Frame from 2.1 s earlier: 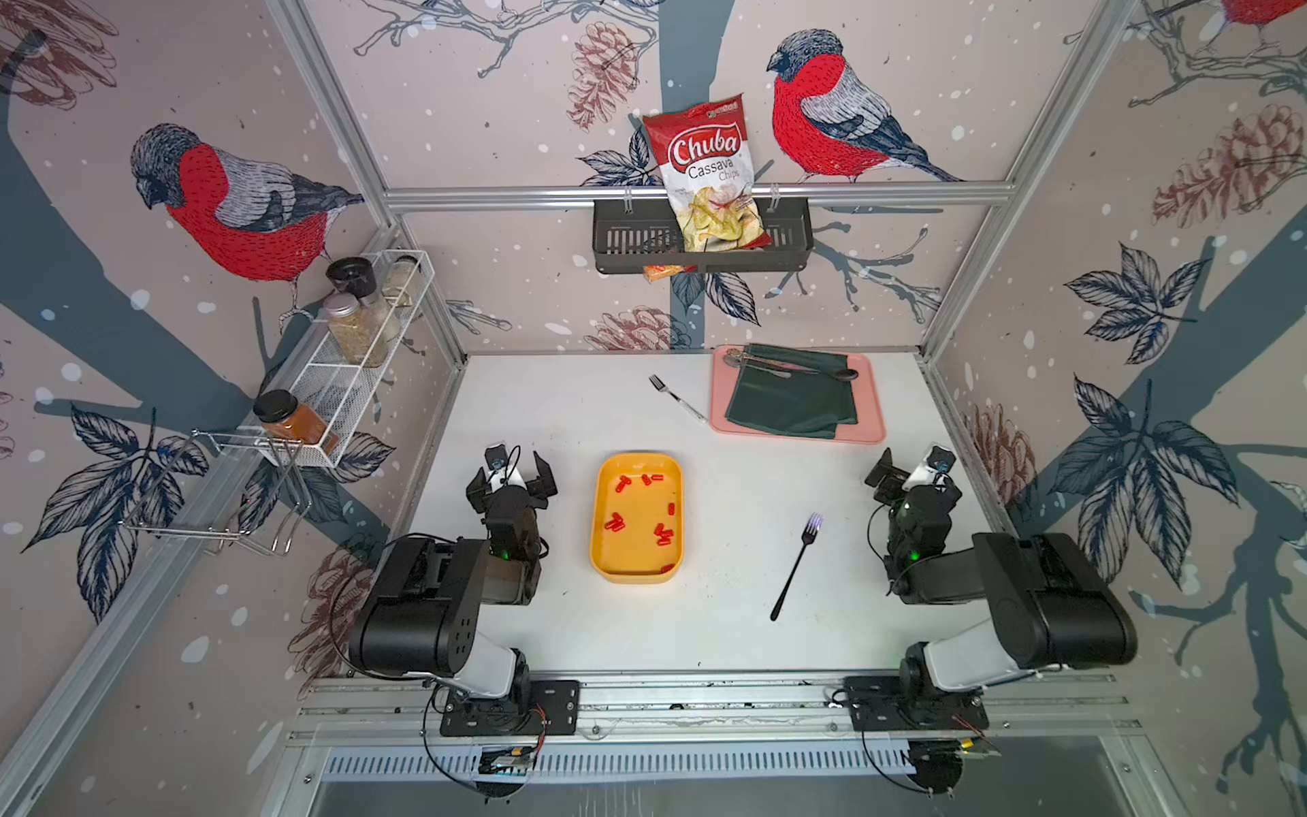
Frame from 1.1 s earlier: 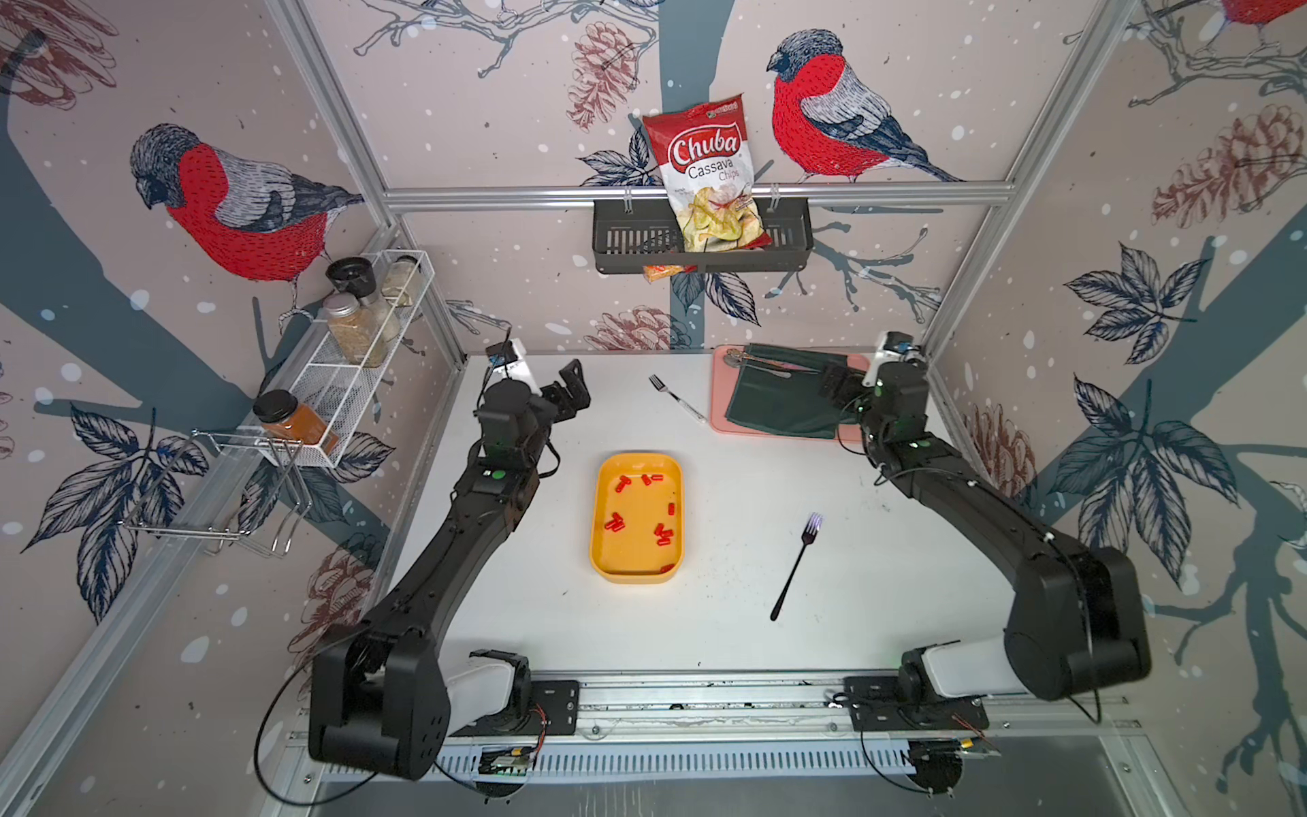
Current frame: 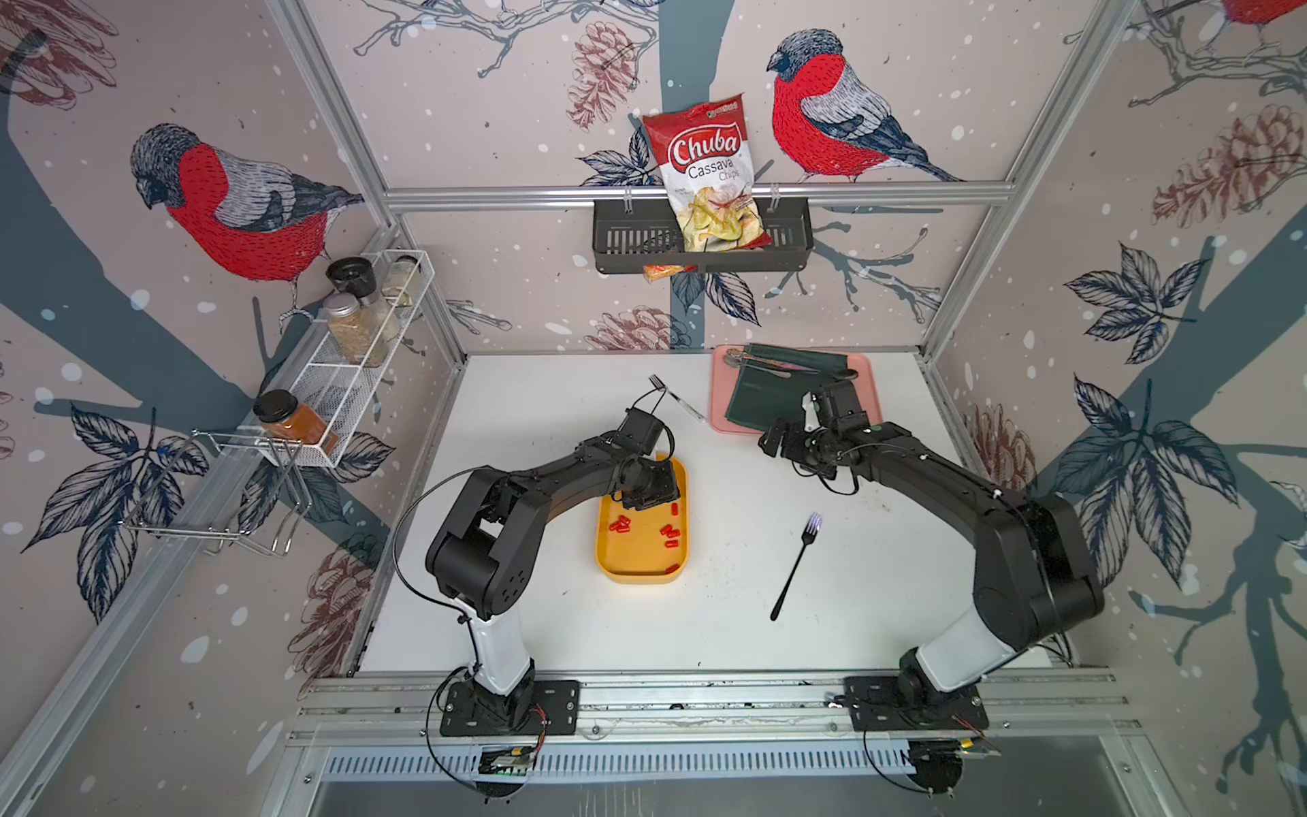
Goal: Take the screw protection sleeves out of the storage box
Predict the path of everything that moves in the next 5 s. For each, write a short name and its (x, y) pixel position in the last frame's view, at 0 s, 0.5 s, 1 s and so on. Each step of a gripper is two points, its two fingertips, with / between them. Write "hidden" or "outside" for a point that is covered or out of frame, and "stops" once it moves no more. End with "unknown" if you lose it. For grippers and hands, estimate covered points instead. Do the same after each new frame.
robot's left gripper: (663, 500)/(679, 495) (671, 503)/(681, 501) (678, 500)/(678, 500) (672, 503)/(679, 501) (675, 513)/(678, 512) (667, 488)/(667, 488) (564, 440)/(564, 440) (565, 452)/(573, 450) (585, 450)/(601, 447) (621, 503)/(636, 502) (628, 510)/(638, 508)
robot's right gripper: (760, 443)/(801, 459) (759, 449)/(799, 465) (757, 451)/(797, 466) (754, 452)/(795, 467) (752, 455)/(793, 470) (748, 455)/(789, 468) (745, 449)/(787, 463) (731, 455)/(774, 468) (734, 456)/(777, 469) (740, 469)/(784, 481) (740, 473)/(784, 485)

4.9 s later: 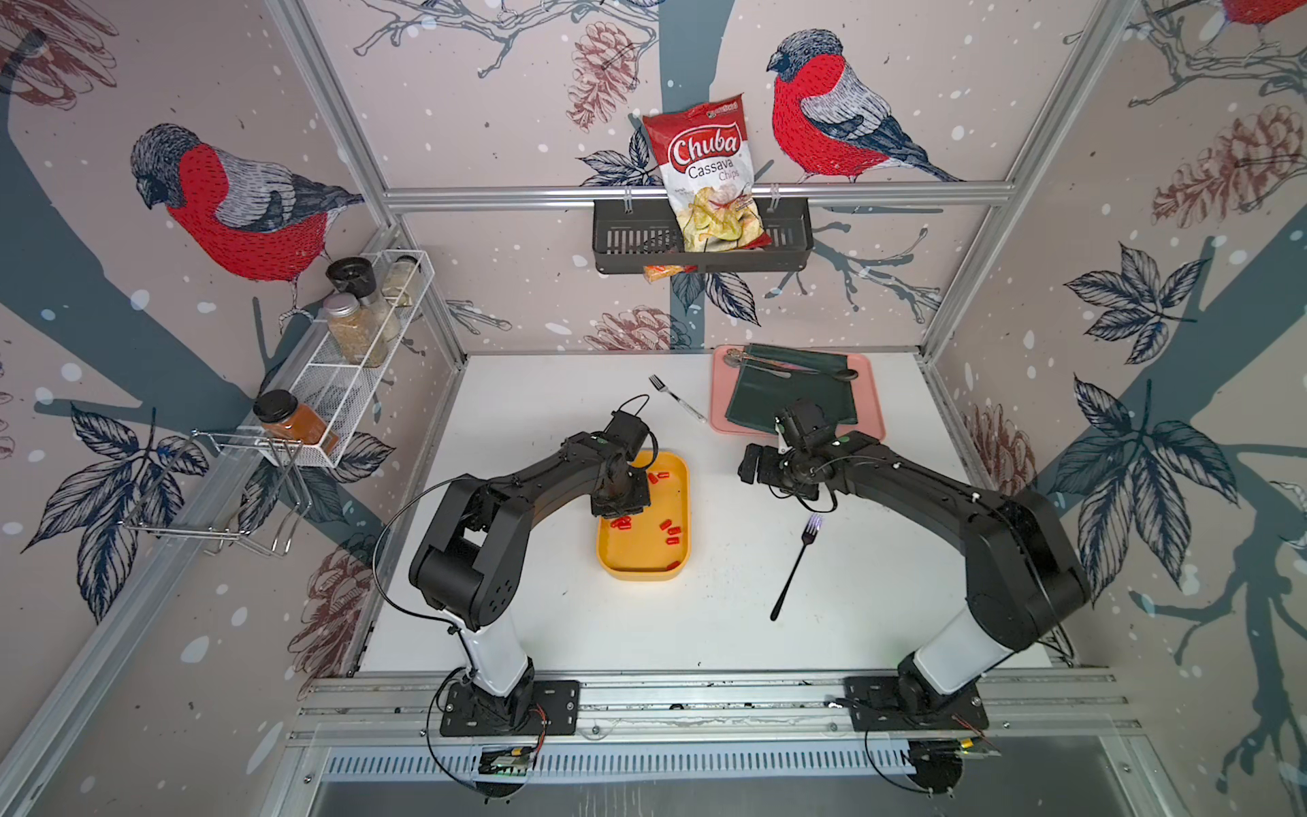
red screw sleeve: (623, 517) (623, 517) (623, 517) (623, 517) (623, 517) hidden hidden hidden hidden (539, 453) hidden
robot's left gripper: (628, 511)/(637, 509) (626, 511)/(636, 509) (627, 512)/(635, 511) (625, 504)/(640, 500) (621, 518)/(633, 515) (630, 514)/(631, 514) (616, 452)/(616, 452) (536, 450)/(536, 450) (542, 452)/(543, 452) (539, 443)/(549, 442) (607, 473)/(620, 476)

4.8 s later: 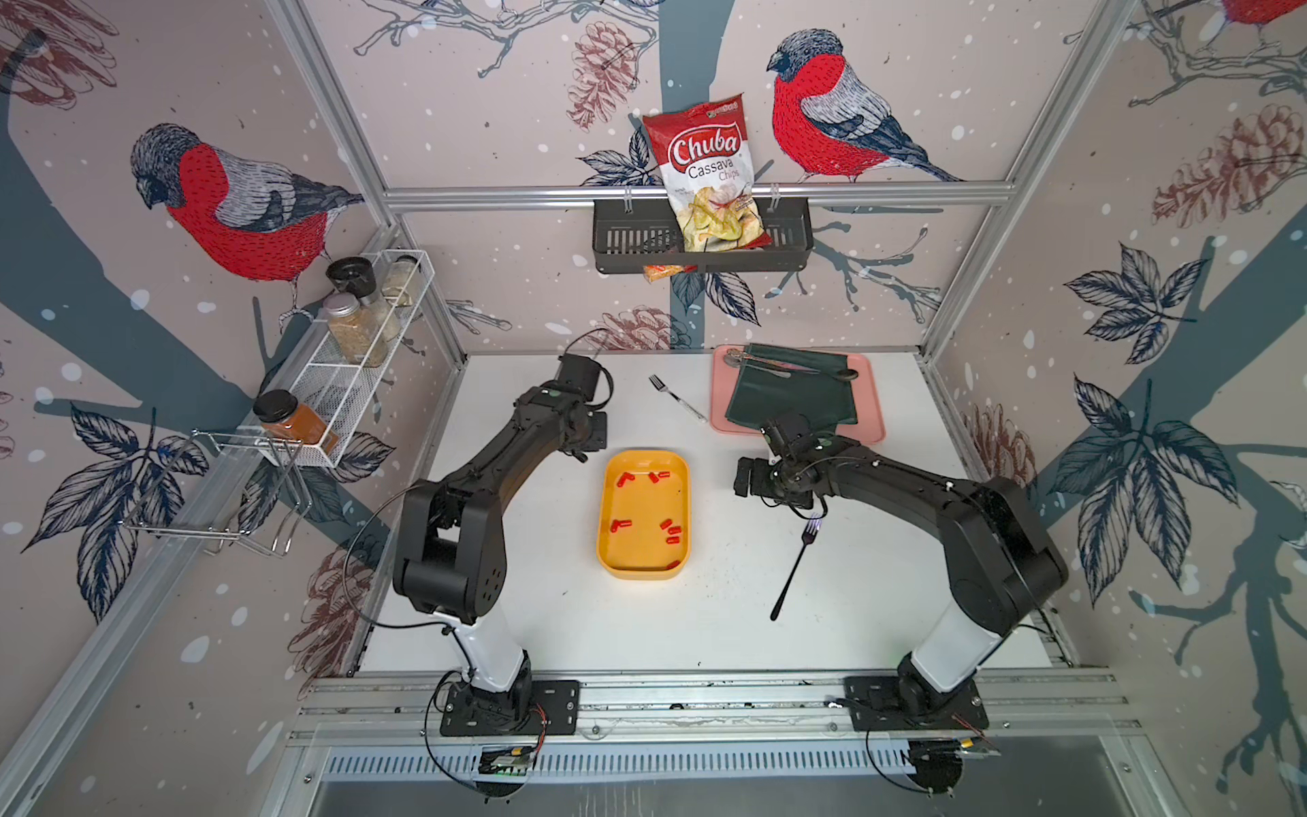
robot's left gripper: (579, 440)/(592, 440) (612, 512)/(626, 512) (623, 521)/(635, 521) (616, 522)/(628, 523) (612, 524)/(623, 525) (617, 522)/(617, 522) (622, 514)/(626, 514) (616, 524)/(627, 525) (618, 521)/(630, 523) (616, 521)/(626, 523) (626, 511)/(626, 511)

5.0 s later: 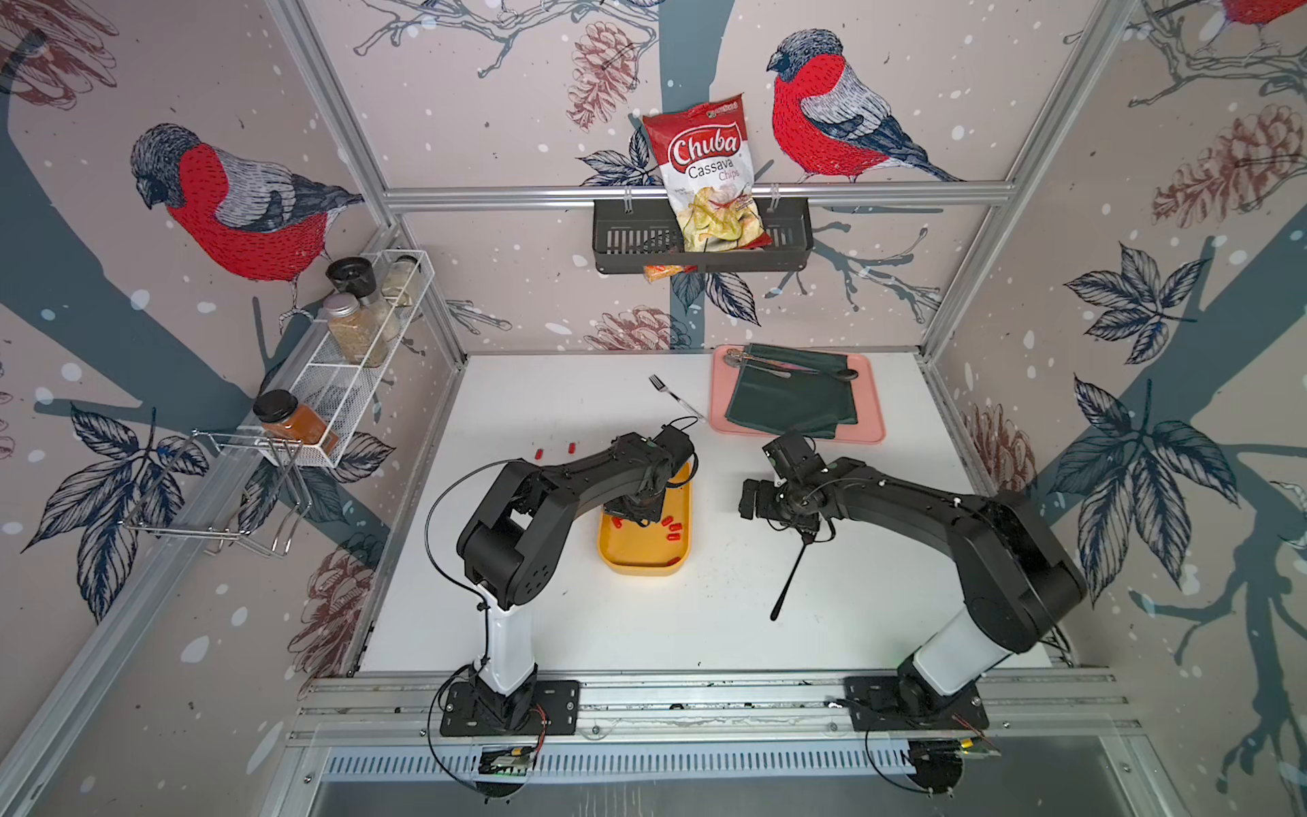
red screw sleeve: hidden hidden (555, 449) (545, 451) (549, 481) (567, 489) (574, 476) hidden (575, 496) stops
robot's left gripper: (626, 511)/(626, 511) (633, 487)/(633, 487) (555, 443)/(555, 443) (546, 447)/(546, 447) (548, 480)/(548, 480) (568, 487)/(568, 487) (564, 479)/(579, 475) (558, 476)/(575, 470) (562, 491)/(579, 486) (557, 491)/(582, 484) (544, 497)/(575, 488)
robot's right gripper: (741, 509)/(786, 518) (740, 512)/(786, 521) (741, 512)/(786, 522) (735, 507)/(781, 516) (735, 508)/(781, 517) (733, 508)/(778, 516) (724, 489)/(771, 495) (652, 488)/(696, 496) (635, 496)/(682, 507) stops

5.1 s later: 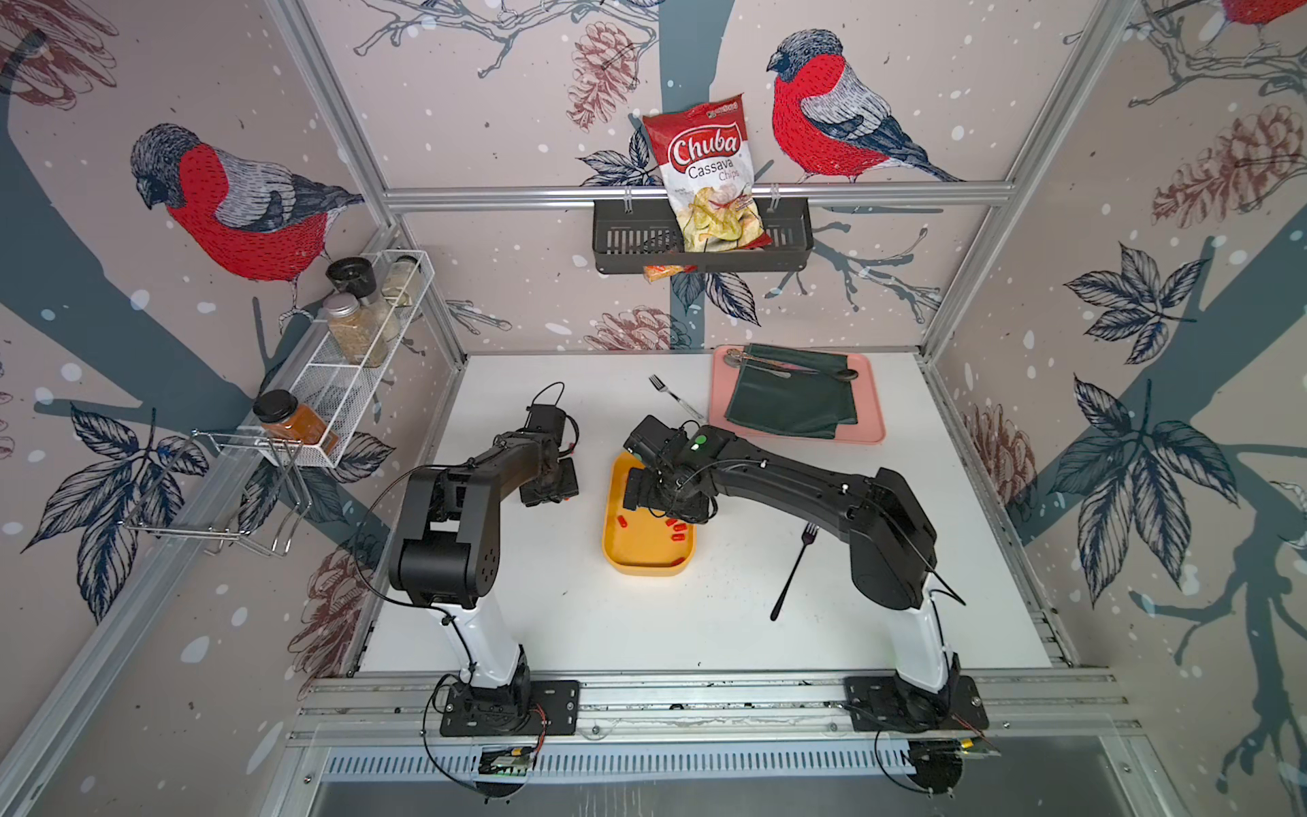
red screw sleeve: hidden hidden hidden (596, 464) (603, 462) (605, 464) (607, 466) hidden hidden (619, 483) (623, 486)
robot's left gripper: (544, 497)/(568, 491) (558, 483)/(558, 483) (561, 462)/(568, 459) (577, 462)/(591, 454) (600, 465)/(610, 454) (600, 468)/(610, 457) (604, 468)/(613, 457) (607, 464)/(616, 453) (608, 469)/(616, 456) (619, 485)/(628, 473) (620, 488)/(629, 476)
robot's right gripper: (631, 503)/(681, 514) (632, 506)/(682, 514) (620, 489)/(666, 502) (614, 464)/(645, 484) (617, 457)/(631, 475) (602, 456)/(610, 470) (619, 472)/(625, 486) (613, 467)/(610, 483) (608, 463)/(603, 477) (619, 462)/(613, 478) (628, 475)/(625, 483)

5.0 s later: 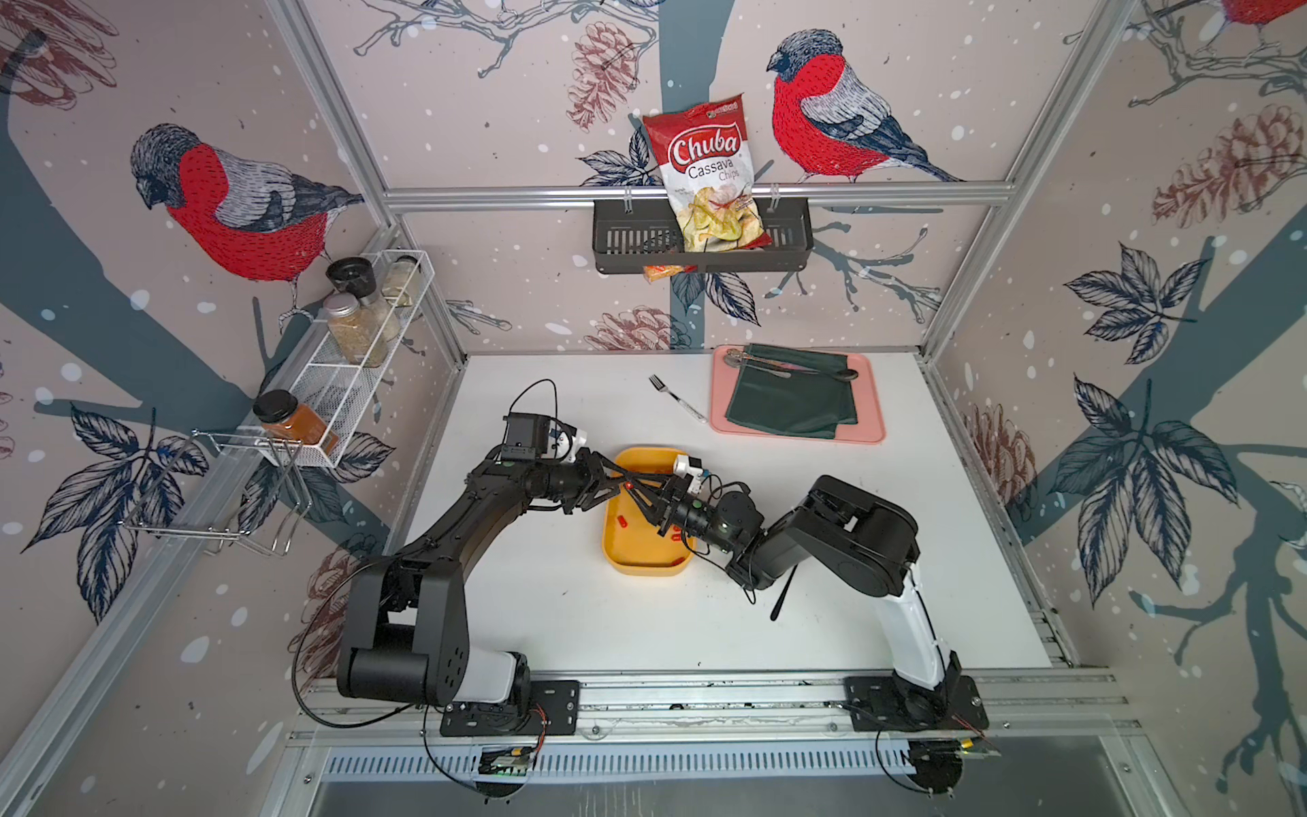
red screw sleeve: (623, 486) (629, 482) hidden hidden hidden hidden (729, 492) stops
robot's left gripper: (620, 488)/(629, 476) (620, 485)/(629, 473) (604, 447)/(614, 436) (608, 460)/(620, 450) (607, 466)/(619, 456) (605, 467)/(618, 457) (595, 480)/(610, 473) (585, 510)/(601, 505) (593, 519)/(609, 514) stops
robot's right gripper: (628, 475)/(625, 483) (629, 479)/(629, 481) (667, 445)/(667, 447) (747, 492)/(750, 493) (727, 489)/(735, 490) (723, 484)/(743, 487) (647, 485)/(668, 490) (656, 515)/(673, 522) stops

